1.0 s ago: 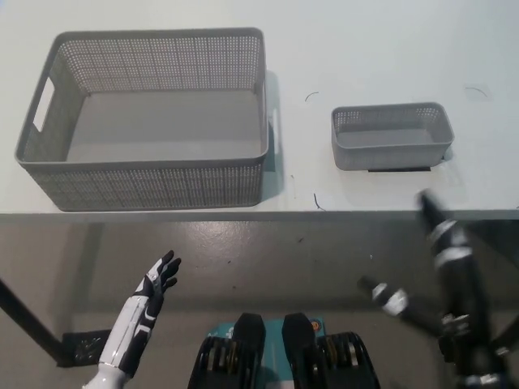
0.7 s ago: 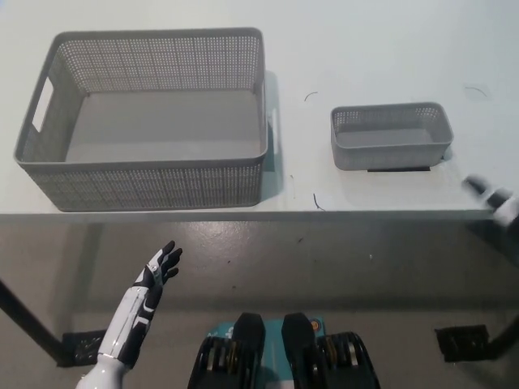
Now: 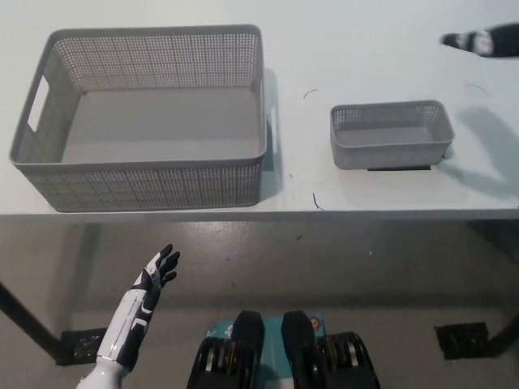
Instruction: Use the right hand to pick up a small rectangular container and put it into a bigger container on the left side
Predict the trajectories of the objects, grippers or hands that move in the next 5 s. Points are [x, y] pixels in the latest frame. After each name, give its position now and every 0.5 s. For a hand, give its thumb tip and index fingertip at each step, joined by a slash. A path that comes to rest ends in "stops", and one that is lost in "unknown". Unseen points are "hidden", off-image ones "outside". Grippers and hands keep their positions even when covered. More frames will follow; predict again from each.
small grey rectangular basket: [393, 135] [393, 135] [393, 135] [393, 135] [395, 137] [396, 138] [393, 123] [389, 40] hidden [104, 11] [142, 64]
left robot hand: [157, 276]/[171, 245] [157, 277]/[171, 246] [159, 287]/[173, 247] [161, 290]/[173, 246] [161, 290]/[172, 244] [161, 288]/[172, 242] [161, 288]/[172, 242] [162, 288]/[172, 242] [163, 288]/[173, 241] [163, 287]/[173, 241] [165, 283]/[175, 238]
right robot hand: [441, 40]/[487, 0] [379, 87]/[354, 2] [391, 106]/[362, 47] [395, 136]/[367, 79] [394, 162]/[370, 111] [392, 172]/[375, 122] [381, 152]/[386, 104] outside outside [96, 35]/[108, 4] [130, 86]/[133, 19]

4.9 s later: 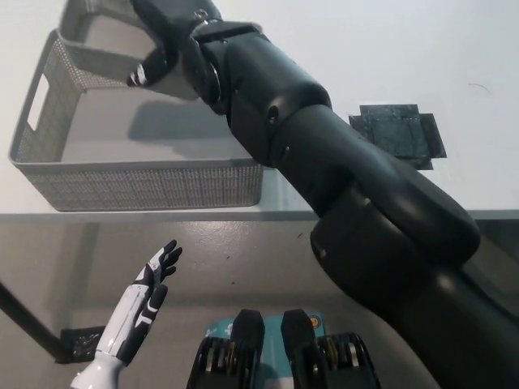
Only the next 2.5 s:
small grey rectangular basket: [132, 49] [183, 125] stops
right robot hand: [128, 83]/[134, 20] [138, 101]/[129, 15] outside outside [307, 164]/[319, 70] [307, 331]/[302, 229]

